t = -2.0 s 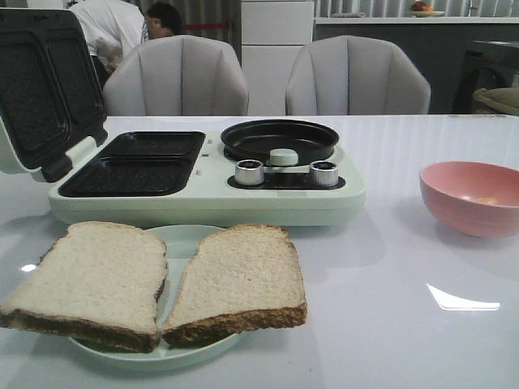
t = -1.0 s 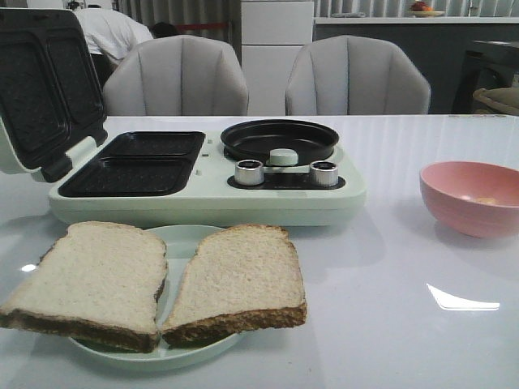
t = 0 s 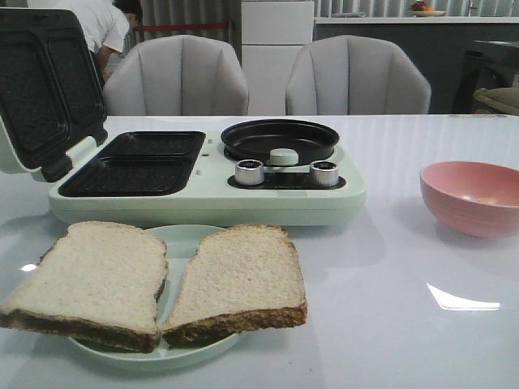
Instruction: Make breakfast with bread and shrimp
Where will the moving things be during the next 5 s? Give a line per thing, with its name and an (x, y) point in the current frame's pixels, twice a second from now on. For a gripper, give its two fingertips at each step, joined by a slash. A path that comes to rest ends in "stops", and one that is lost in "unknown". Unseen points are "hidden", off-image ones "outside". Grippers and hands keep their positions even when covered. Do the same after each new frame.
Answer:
pale bread slice: (91, 285) (91, 285) (91, 285) (91, 285) (91, 285) (91, 285) (93, 284) (108, 234) (119, 154) (133, 98) (153, 86)
robot's left gripper: outside outside outside outside outside (40, 260)/(10, 346) (87, 277)/(46, 350) (78, 273)/(67, 293) (70, 149)/(64, 168) (101, 56)/(98, 72) (129, 50)/(129, 63)

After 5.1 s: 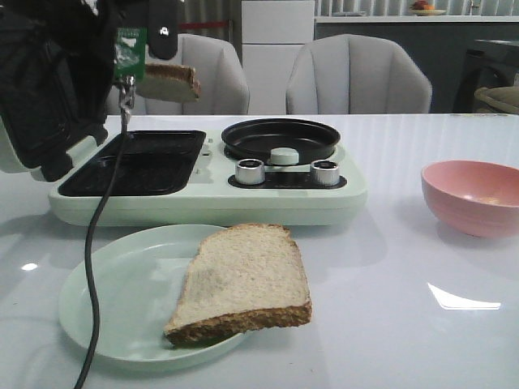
pale bread slice: (158, 83) (157, 102) (156, 122) (155, 135) (156, 137) stops
robot's left gripper: (134, 72)/(134, 84) (132, 127)/(132, 137) (137, 123)/(138, 151) (128, 116)/(137, 151) (116, 96)/(134, 138) outside outside outside stops

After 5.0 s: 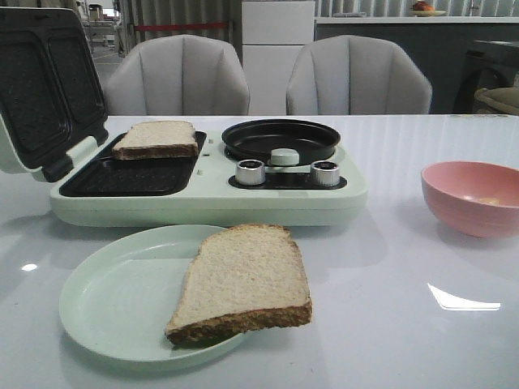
wholegrain bread slice: (240, 284) (240, 284) (240, 284) (240, 284) (241, 277) (242, 269) (202, 188) (126, 108) (129, 131) (134, 151) (142, 165)
robot's right gripper: outside outside (391, 130)/(447, 153) (285, 220)/(331, 246) (255, 243)/(296, 270) (257, 228)/(277, 241) (207, 88)/(226, 104) (137, 54)/(154, 70) (124, 80)/(162, 113) (128, 94)/(172, 122) (160, 103)/(208, 116)

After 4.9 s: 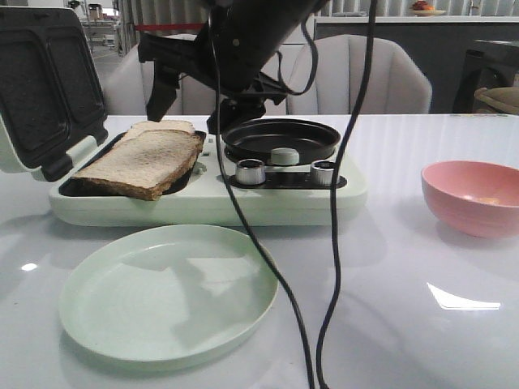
robot's right gripper: (151, 112)/(200, 127) (195, 63)/(245, 67) outside outside outside outside stops

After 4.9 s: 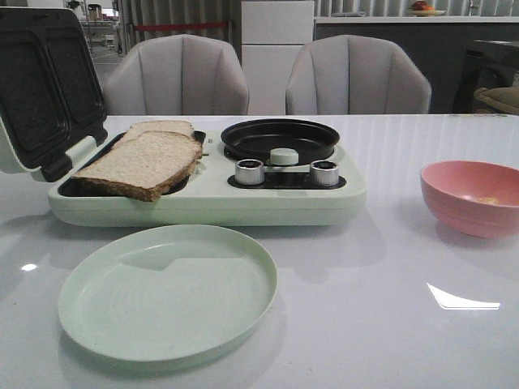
mint green sandwich maker lid: (45, 93) (45, 93) (47, 92) (68, 91) (104, 115) (135, 139) stops
robot's left gripper: outside outside outside (11, 46)/(20, 27) (118, 77)/(125, 72) (149, 111)/(157, 111) (145, 106)/(152, 106) (49, 16)/(56, 18) outside stops

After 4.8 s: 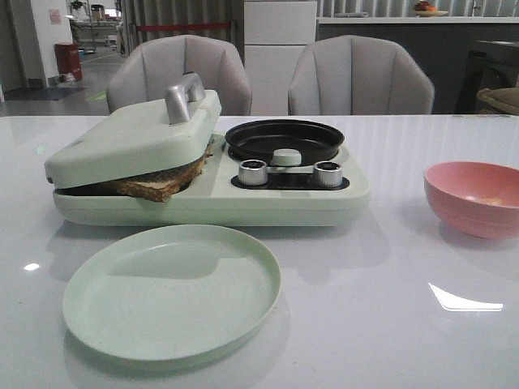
pink bowl: (477, 199) (477, 199) (477, 199) (477, 199) (477, 199) (473, 193) (462, 173) (408, 89) (317, 46) (298, 56) (285, 74)
orange shrimp: (487, 204) (487, 204) (487, 204) (487, 204) (487, 204) (475, 200) (461, 195) (365, 69) (303, 68) (290, 86) (285, 120)
robot's right gripper: outside outside outside outside outside (507, 177)/outside (504, 188)/outside (436, 92)/(450, 95) (334, 38)/(348, 40) (329, 60)/(343, 56) (301, 56)/(313, 46)

